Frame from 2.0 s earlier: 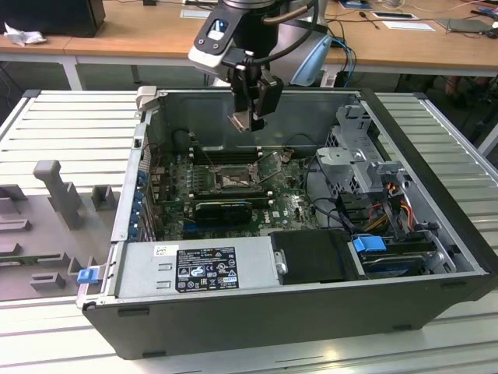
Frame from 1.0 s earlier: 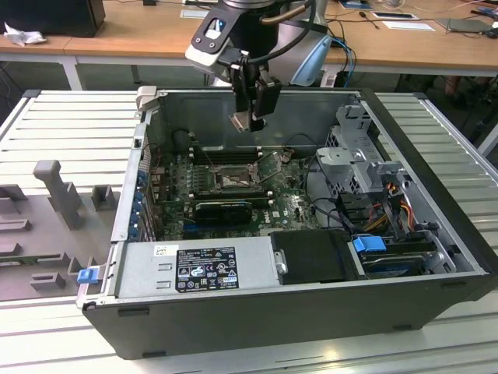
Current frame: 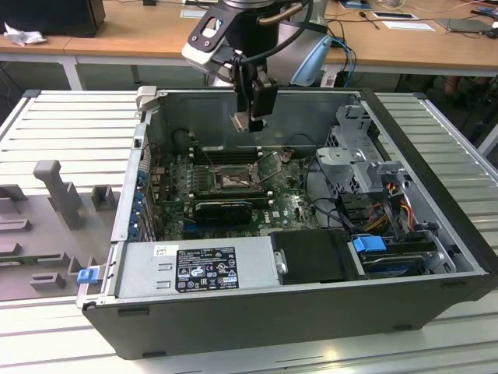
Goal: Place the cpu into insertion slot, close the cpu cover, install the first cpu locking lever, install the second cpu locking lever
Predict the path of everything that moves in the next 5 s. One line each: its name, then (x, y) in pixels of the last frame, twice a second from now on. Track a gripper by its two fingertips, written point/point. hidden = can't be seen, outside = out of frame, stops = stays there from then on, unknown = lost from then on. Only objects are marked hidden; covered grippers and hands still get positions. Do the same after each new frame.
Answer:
silver CPU chip: (248, 122) (249, 122) (249, 122) (249, 122) (250, 122) (250, 124) (250, 127) (249, 129) (249, 132) (248, 134) (248, 137)
gripper: (254, 131)/(245, 115) (254, 132)/(246, 115) (254, 132)/(246, 116) (254, 132)/(247, 116) (253, 132)/(247, 116) (253, 133)/(248, 117) (252, 137)/(248, 121) (252, 139)/(247, 123) (252, 142)/(247, 126) (252, 144)/(247, 127) (251, 146)/(247, 130)

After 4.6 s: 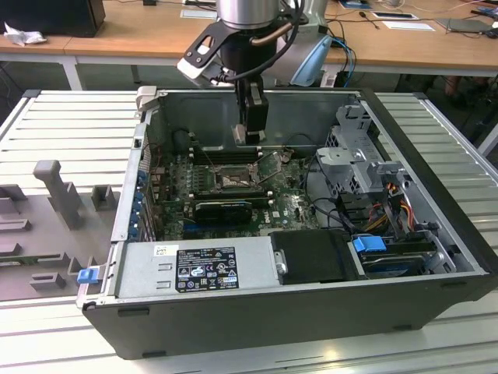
silver CPU chip: (248, 135) (248, 138) (248, 143) (247, 148) (246, 149) (246, 151) (246, 153) (246, 156) (245, 159) stops
gripper: (252, 144)/(247, 128) (251, 148)/(247, 131) (251, 152)/(246, 135) (249, 158)/(246, 141) (249, 160)/(245, 143) (248, 161)/(245, 145) (248, 163)/(245, 147) (248, 165)/(245, 148) (247, 170)/(244, 154) stops

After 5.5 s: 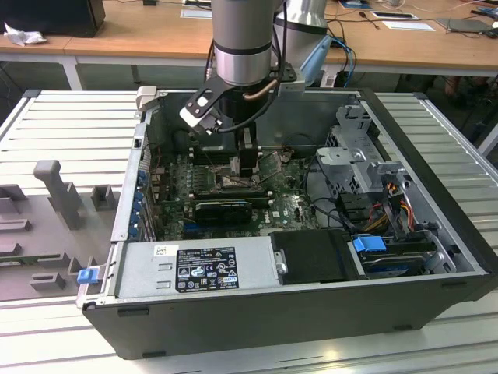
silver CPU chip: (244, 165) (244, 166) (244, 167) (243, 168) (242, 168) (240, 169) (239, 170) (237, 171) stops
gripper: (246, 177)/(243, 160) (246, 179)/(243, 162) (245, 179)/(243, 163) (245, 179)/(242, 162) (244, 179)/(242, 163) (242, 180)/(240, 164) (239, 180)/(237, 164) (237, 183)/(235, 167) (236, 185)/(235, 169) stops

